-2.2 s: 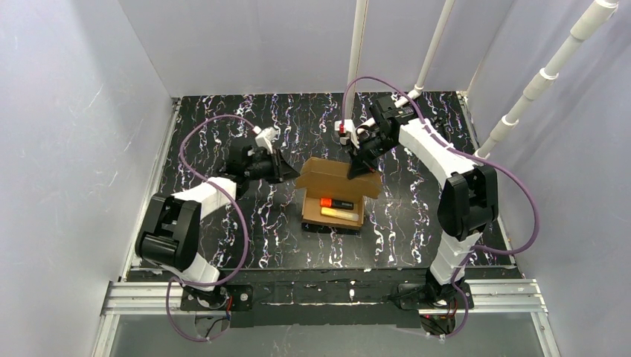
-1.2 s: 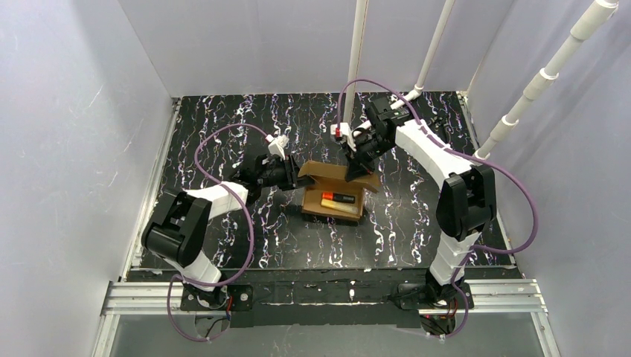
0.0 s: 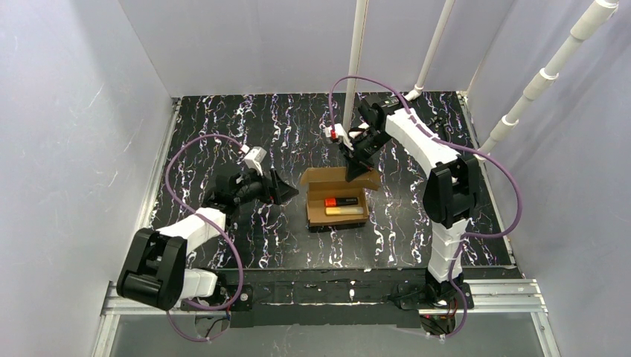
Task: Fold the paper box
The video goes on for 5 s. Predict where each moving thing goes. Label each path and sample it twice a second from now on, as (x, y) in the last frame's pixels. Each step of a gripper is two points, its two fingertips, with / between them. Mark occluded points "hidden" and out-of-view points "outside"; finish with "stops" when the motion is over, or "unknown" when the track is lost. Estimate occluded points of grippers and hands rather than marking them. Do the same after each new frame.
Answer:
robot's left gripper: (285, 186)/(297, 191) (299, 189)/(307, 198) (311, 188)/(314, 194) (314, 192)/(315, 193) (312, 192)/(312, 192) (311, 193)/(311, 193) (311, 193)/(311, 193) (313, 194)/(313, 194) (315, 193)/(315, 194) stops
robot's right gripper: (347, 180)/(347, 180) (346, 183)/(346, 183) (344, 184)/(344, 184) (344, 183)/(343, 181) (371, 177)/(375, 160) (372, 164)/(373, 163) (353, 183)/(353, 183) (347, 182)/(348, 181) (345, 182)/(347, 180) (348, 180)/(348, 180) (366, 183)/(367, 181)

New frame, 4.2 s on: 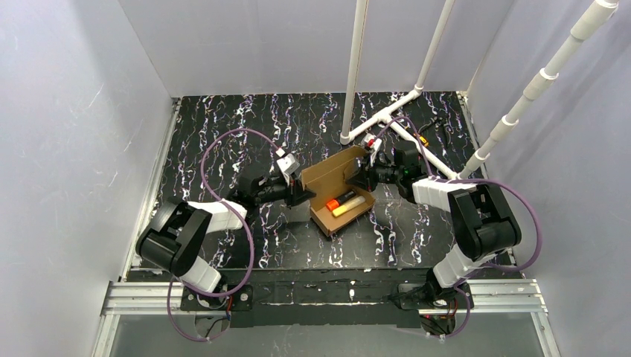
orange and black marker: (341, 199) (343, 198) (344, 198) (345, 197) (345, 197) (345, 197) (345, 197) (342, 191) (333, 185) stops
yellow marker: (348, 206) (349, 206) (350, 205) (351, 205) (351, 205) (351, 205) (351, 205) (348, 198) (339, 193) stops
robot's left gripper: (316, 193)/(316, 193) (317, 192)/(317, 192) (318, 187)/(319, 190) (309, 174)/(318, 189) (286, 143)/(302, 153) (309, 155)/(322, 166) (318, 160)/(320, 161) (318, 157)/(318, 157) (314, 160)/(314, 160) (316, 169)/(316, 169) (317, 177)/(318, 179)
robot's right gripper: (345, 181)/(346, 180) (355, 180)/(356, 179) (368, 184)/(369, 182) (366, 181)/(367, 180) (365, 183)/(366, 182) (365, 185)/(366, 183) (365, 186)/(366, 184) (365, 190)/(366, 188) (369, 207)/(368, 201) (368, 193)/(369, 189) (370, 188)/(371, 184)

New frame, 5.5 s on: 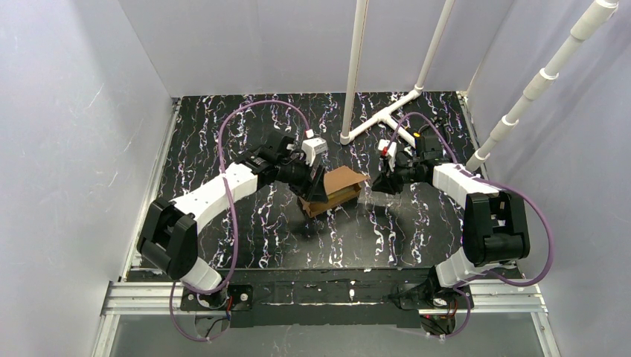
robot's left gripper: (318, 191)/(327, 200) (325, 184)/(331, 187) (323, 199)/(323, 199) (320, 207)/(320, 207) (317, 201)/(319, 201) (298, 206)/(306, 204) (298, 211)/(307, 207) (299, 211)/(308, 206) (295, 211)/(307, 203) (300, 210)/(310, 200) (302, 208)/(311, 197)
robot's right gripper: (372, 188)/(374, 183) (380, 190)/(381, 183) (364, 167)/(364, 166) (342, 194)/(342, 194) (346, 191)/(347, 188) (357, 184)/(361, 180) (355, 184)/(364, 177) (352, 186)/(359, 182) (354, 184)/(357, 183) stops

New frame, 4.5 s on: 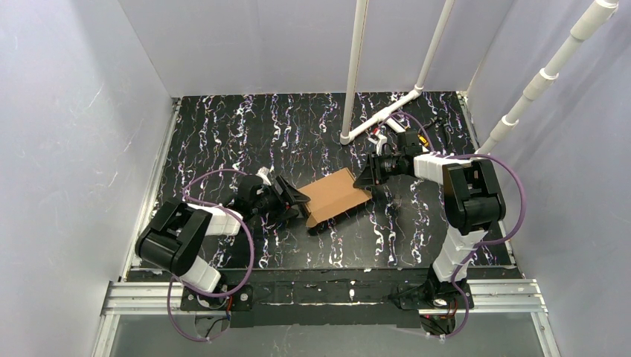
brown cardboard box: (334, 198) (336, 198) (337, 197) (338, 196) (336, 198) (333, 194) (329, 189) (329, 182) (328, 179) (330, 185) (331, 192)
robot's left gripper: (299, 210)/(309, 200) (301, 208)/(311, 198) (309, 207)/(316, 195) (312, 202)/(316, 195) (309, 203)/(313, 195) (311, 204)/(313, 193) (314, 199)/(314, 186) (316, 193)/(315, 180) (316, 194)/(316, 175) (305, 190)/(305, 167) (276, 191)/(289, 181)
robot's right gripper: (355, 184)/(358, 183) (357, 183)/(359, 183) (357, 183)/(359, 183) (357, 183)/(360, 183) (359, 182)/(369, 173) (358, 203)/(351, 174) (348, 207)/(338, 179) (341, 195)/(335, 171) (338, 187)/(335, 170) (341, 191)/(342, 175) (342, 196)/(345, 184)

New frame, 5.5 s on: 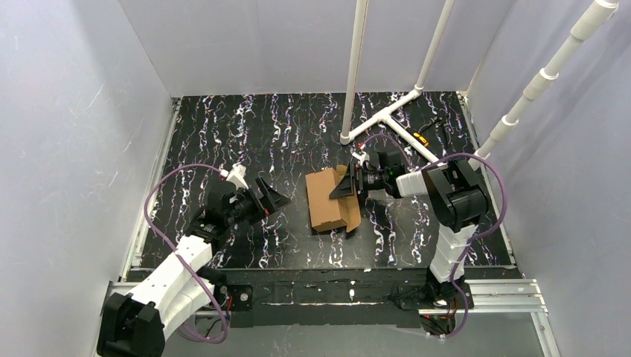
robot's left gripper: (273, 208)/(290, 201) (274, 209)/(291, 201) (288, 201)/(307, 195) (300, 202)/(316, 200) (303, 198)/(318, 197) (302, 196)/(318, 197) (298, 194)/(318, 195) (290, 174)/(312, 175) (266, 192)/(286, 185) (273, 202)/(290, 194) (280, 211)/(296, 202)
robot's right gripper: (330, 195)/(339, 200) (347, 189)/(358, 192) (363, 189)/(364, 188) (346, 195)/(346, 195) (340, 201)/(340, 201) (346, 192)/(346, 192) (352, 198)/(354, 194) (357, 198)/(360, 190) (358, 199)/(360, 190) (359, 203)/(360, 200) (342, 214)/(342, 213)

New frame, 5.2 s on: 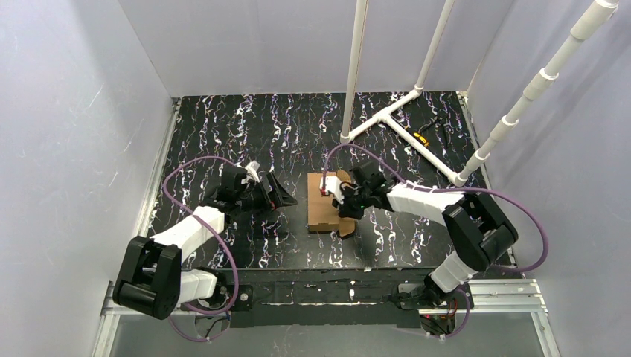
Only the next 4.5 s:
brown cardboard box: (330, 202) (315, 206) stops
robot's left gripper: (280, 211)/(296, 202) (274, 207)/(293, 201) (271, 180)/(289, 177) (263, 191)/(283, 188) (267, 193)/(286, 191) (283, 184)/(305, 194) (294, 179)/(315, 192) (293, 186)/(313, 197) stops
robot's right gripper: (340, 216)/(340, 215) (330, 217)/(330, 214) (359, 202)/(361, 191) (372, 203)/(376, 182) (370, 204)/(374, 182) (352, 182)/(363, 169) (343, 182)/(353, 175) (341, 183)/(347, 177) (340, 187)/(341, 186) (337, 191)/(339, 188)

